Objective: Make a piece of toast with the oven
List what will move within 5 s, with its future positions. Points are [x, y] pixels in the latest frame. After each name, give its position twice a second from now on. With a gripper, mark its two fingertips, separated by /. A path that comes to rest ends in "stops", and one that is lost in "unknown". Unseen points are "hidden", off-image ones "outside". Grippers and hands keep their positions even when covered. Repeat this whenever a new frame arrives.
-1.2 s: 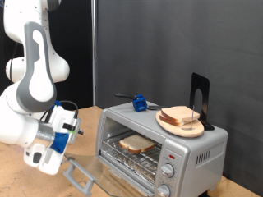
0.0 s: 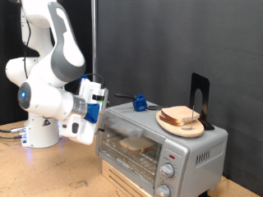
gripper: [102, 129]/[107, 106] [105, 129]/[111, 106] [89, 126]/[96, 103] [90, 126]/[95, 101] [95, 139]/[101, 112] [100, 138]/[104, 110] [112, 167]/[121, 139] [126, 161]/[128, 131] [138, 190]/[142, 159] outside/[145, 181] outside/[152, 182]

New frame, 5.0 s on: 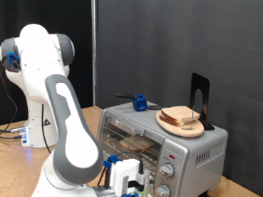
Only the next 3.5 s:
gripper: outside/[152, 182] outside/[160, 178] outside/[163, 177] outside/[162, 184] [160, 194]/[160, 191] [160, 194]/[160, 191] [160, 194]/[160, 190] outside/[156, 189]

